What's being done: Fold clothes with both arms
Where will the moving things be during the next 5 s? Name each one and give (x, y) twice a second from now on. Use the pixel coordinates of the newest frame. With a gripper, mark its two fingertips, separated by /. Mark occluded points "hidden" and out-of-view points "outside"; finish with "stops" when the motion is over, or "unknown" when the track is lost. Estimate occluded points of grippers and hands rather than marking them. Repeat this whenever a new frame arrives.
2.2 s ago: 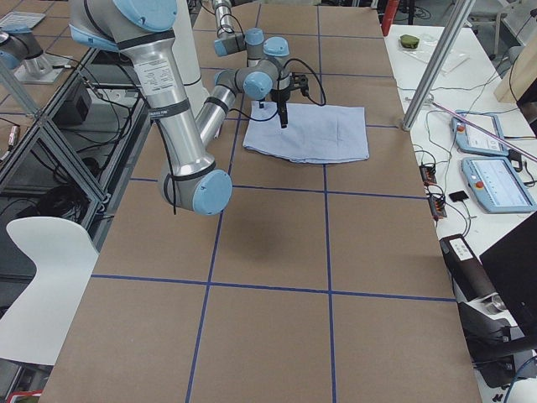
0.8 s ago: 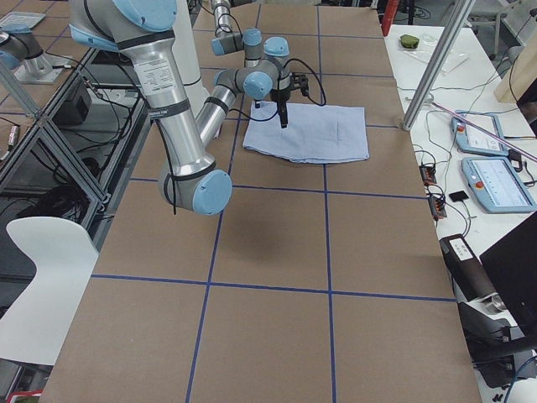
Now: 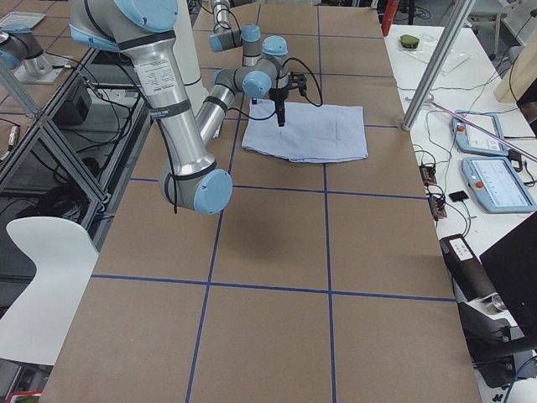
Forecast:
robot's right gripper: (279, 110)/(282, 126) (273, 107)/(271, 123) (263, 115)/(257, 130) (256, 127)/(247, 141) (252, 132)/(243, 146) (250, 137)/(241, 149) stops

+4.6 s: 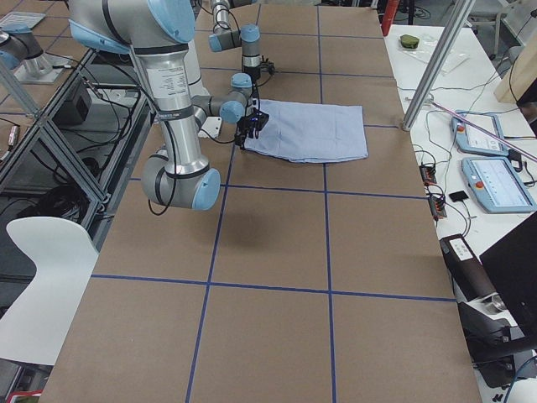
light blue shirt: (305, 131) (305, 131) (305, 131) (305, 130) (301, 128) (293, 126) (286, 124) (281, 123) (276, 122) stops
robot's left gripper: (253, 104)/(253, 105) (253, 105)/(253, 105) (253, 105)/(254, 105) (253, 104)/(254, 104) (252, 98)/(252, 99) (247, 85)/(247, 85) (231, 72)/(231, 73) (223, 64)/(223, 64) (238, 64)/(238, 64) (261, 70)/(261, 70) (281, 77)/(282, 77)
robot's right gripper: (251, 138)/(242, 149) (250, 141)/(244, 148) (250, 142)/(247, 144) (251, 136)/(250, 137) (250, 127)/(249, 128) (239, 113)/(239, 113) (225, 98)/(224, 98) (223, 93)/(222, 94) (247, 96)/(247, 97) (267, 100)/(266, 101) (282, 106)/(281, 107)

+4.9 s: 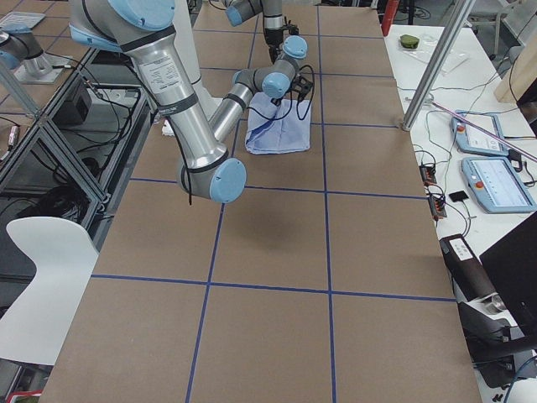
robot's left gripper: (279, 75)/(279, 75) (292, 85)/(292, 85) (296, 88)/(296, 88) (297, 90)/(297, 91) (298, 83)/(304, 88) (300, 70)/(306, 76) (298, 65)/(303, 72) (298, 64)/(303, 71) (298, 64)/(303, 71) (303, 60)/(307, 66) (314, 41)/(315, 49)
robot's right gripper: (279, 105)/(279, 106) (292, 113)/(292, 114) (299, 120)/(298, 121) (300, 122)/(299, 123) (305, 115)/(300, 125) (302, 103)/(297, 119) (294, 111)/(292, 126) (304, 113)/(305, 127) (319, 115)/(320, 129) (336, 118)/(339, 133) (341, 135)/(348, 151)

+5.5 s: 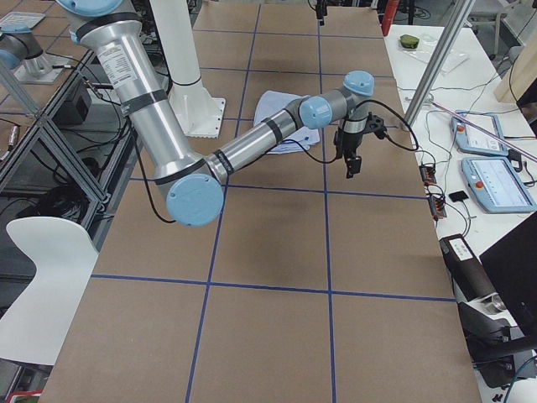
robot's left gripper: (327, 9)/(323, 18) outside/(320, 1) outside outside outside stops
robot's right gripper: (336, 171)/(347, 189) (319, 216)/(332, 240) (308, 232)/(318, 259) (293, 253)/(298, 283) (289, 261)/(292, 291) (290, 261)/(293, 292) (287, 264)/(289, 295) (282, 266)/(281, 298) (289, 261)/(288, 292) stops

